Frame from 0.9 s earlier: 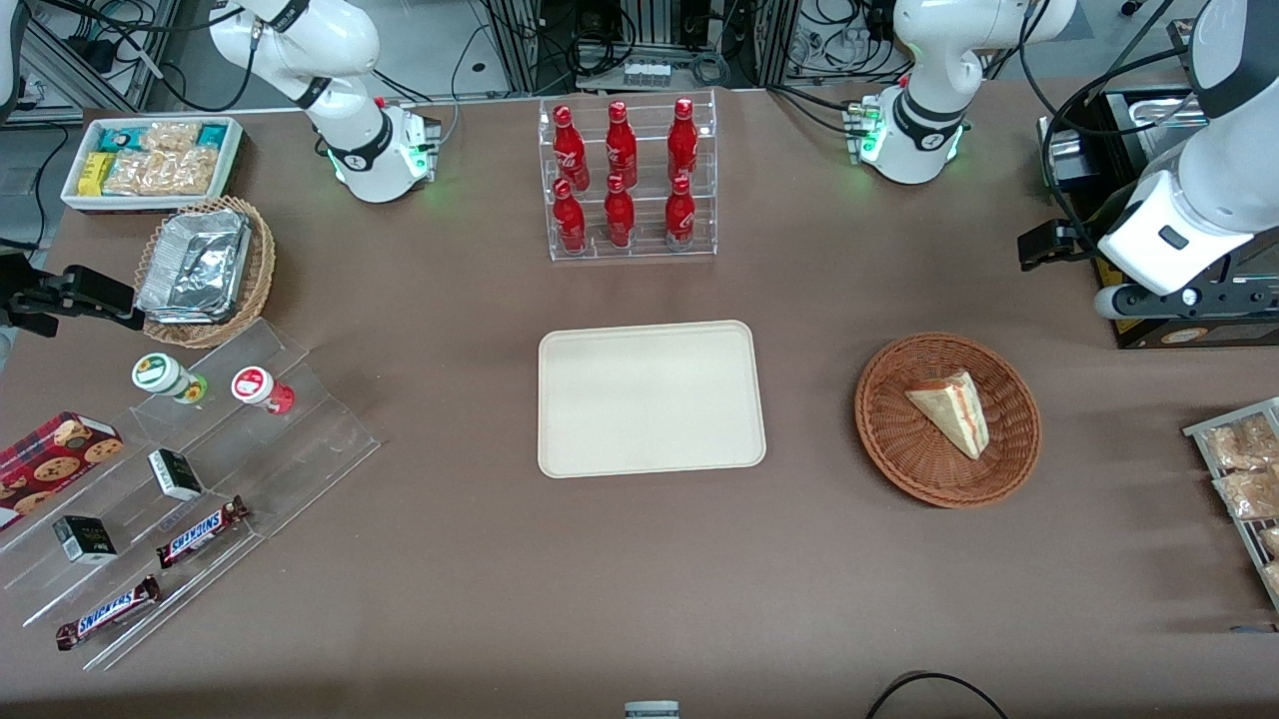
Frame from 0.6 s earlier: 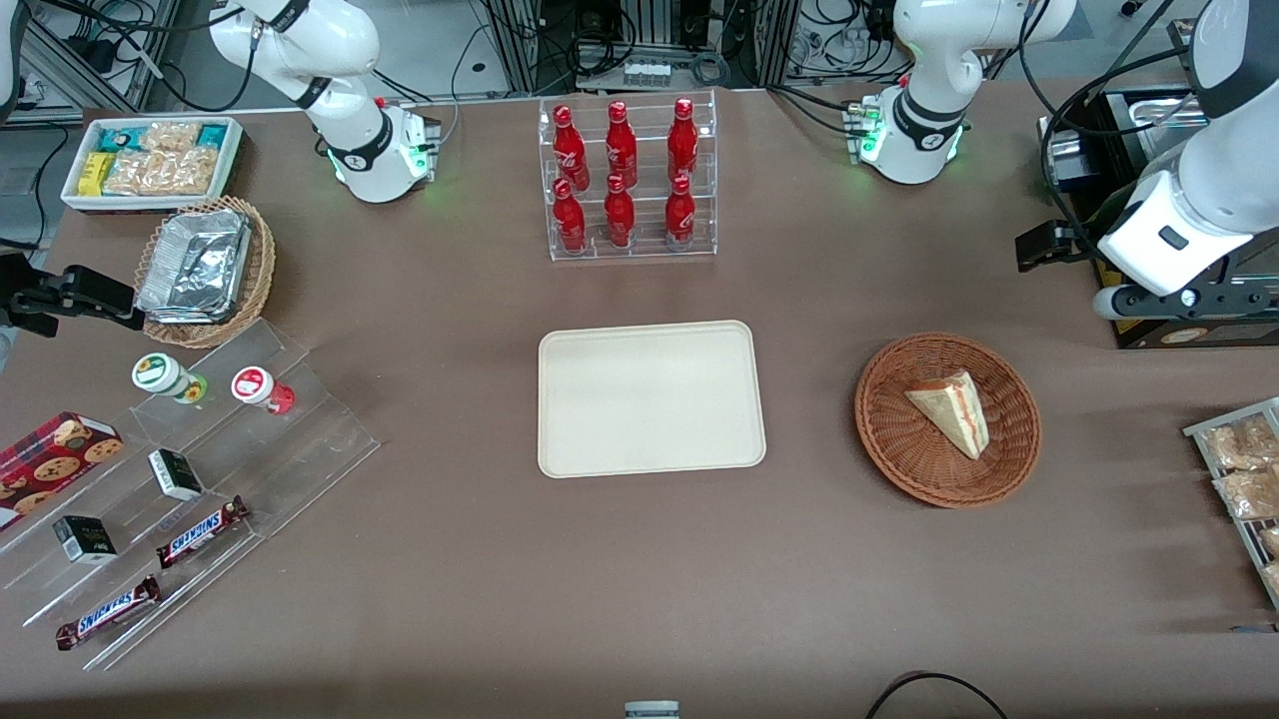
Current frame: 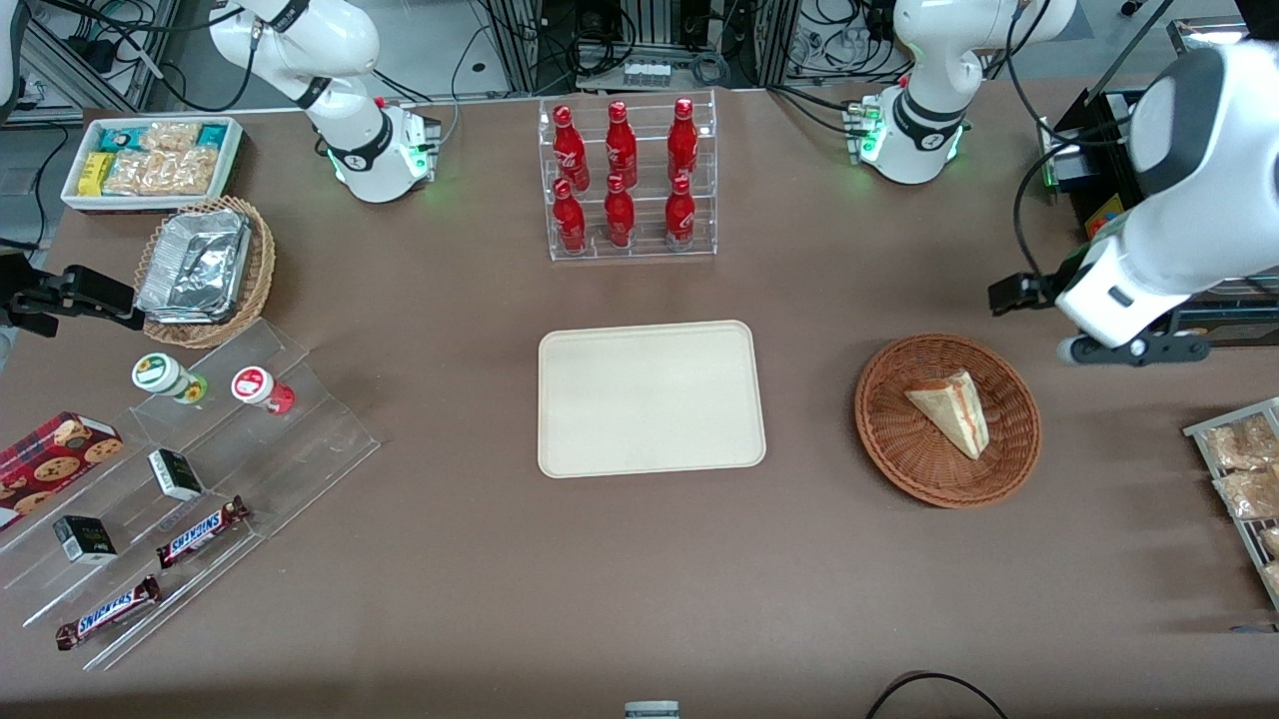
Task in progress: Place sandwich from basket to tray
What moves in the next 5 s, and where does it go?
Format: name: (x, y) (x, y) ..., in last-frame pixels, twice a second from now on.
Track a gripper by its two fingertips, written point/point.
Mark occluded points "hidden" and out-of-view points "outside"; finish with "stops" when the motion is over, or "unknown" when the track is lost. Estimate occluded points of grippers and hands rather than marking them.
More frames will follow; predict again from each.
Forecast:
triangular sandwich: (953, 409) (953, 409) (953, 409) (953, 409) (953, 409) (953, 409) (953, 409) (886, 409) (813, 409) (740, 409) (706, 404)
gripper: (997, 310)/(1070, 308) (969, 355)/(1034, 352) (953, 379)/(1010, 368) (949, 405)/(994, 375) (942, 404)/(984, 373) (935, 407)/(973, 377) (943, 401)/(957, 390) (936, 390)/(945, 385) (849, 378)/(858, 375) (736, 379)/(746, 378) (673, 370)/(682, 369)

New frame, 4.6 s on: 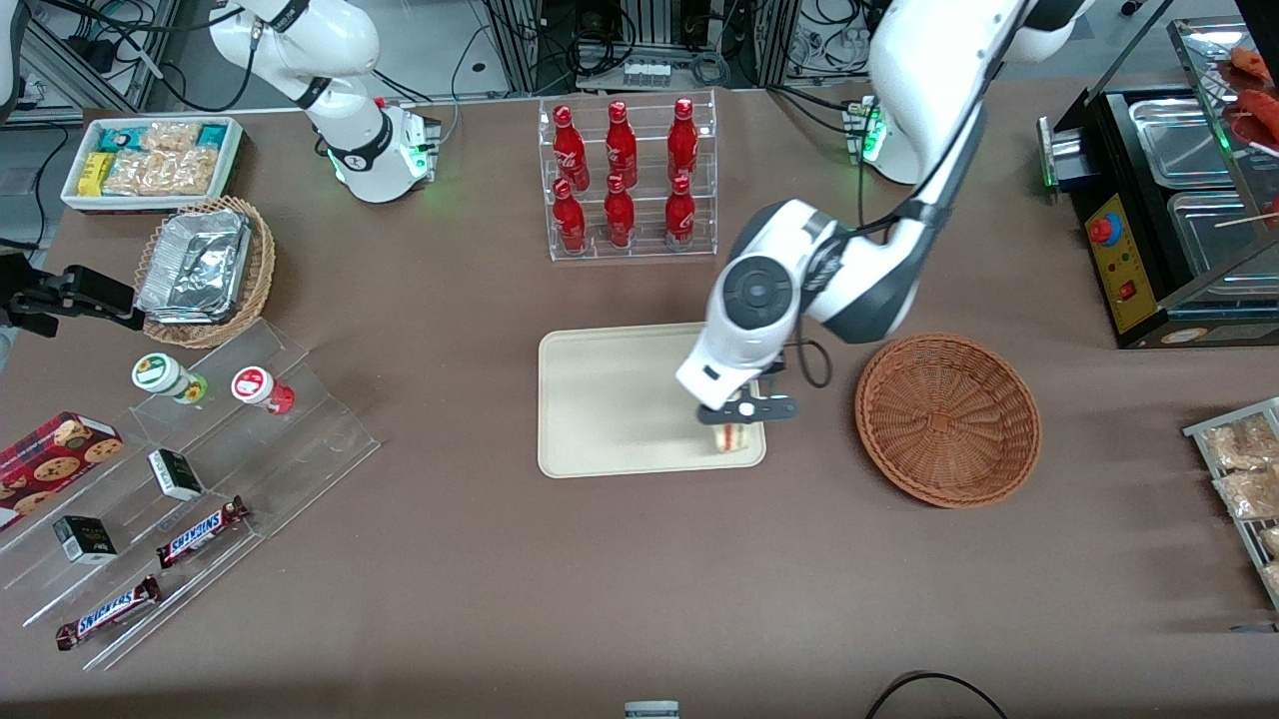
triangular sandwich: (731, 409) (702, 403) (673, 396) (652, 392) stops
gripper: (727, 379)/(737, 378) (668, 368)/(677, 368) (646, 364)/(655, 364) (650, 368)/(659, 368) (648, 370)/(656, 370) (630, 372)/(674, 367) (618, 367)/(673, 361) (631, 344)/(693, 337) (696, 375)/(762, 376) (816, 372)/(888, 384) (909, 370)/(984, 379)

